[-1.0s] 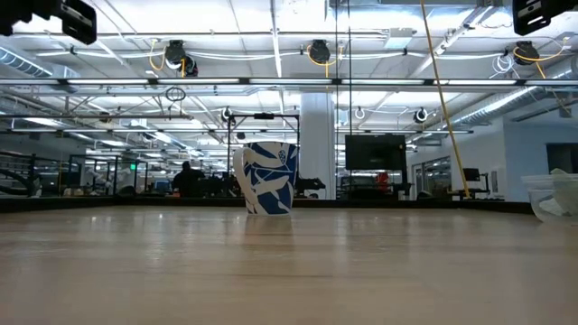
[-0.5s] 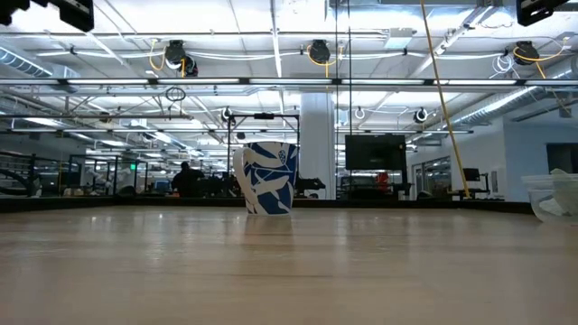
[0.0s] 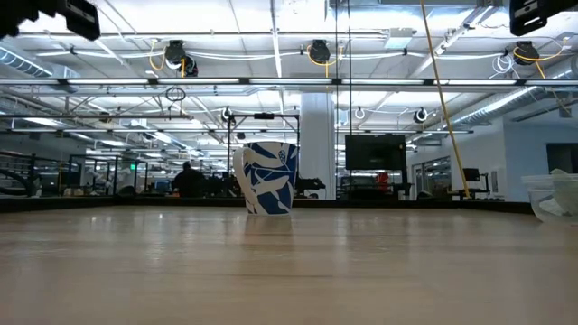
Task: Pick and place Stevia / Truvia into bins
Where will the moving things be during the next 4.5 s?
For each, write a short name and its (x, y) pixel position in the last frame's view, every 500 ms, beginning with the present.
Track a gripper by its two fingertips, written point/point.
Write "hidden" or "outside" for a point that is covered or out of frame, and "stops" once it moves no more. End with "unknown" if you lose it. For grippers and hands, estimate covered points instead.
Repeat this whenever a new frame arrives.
robot's right gripper: outside outside outside/(533, 6) outside/(532, 37) stops

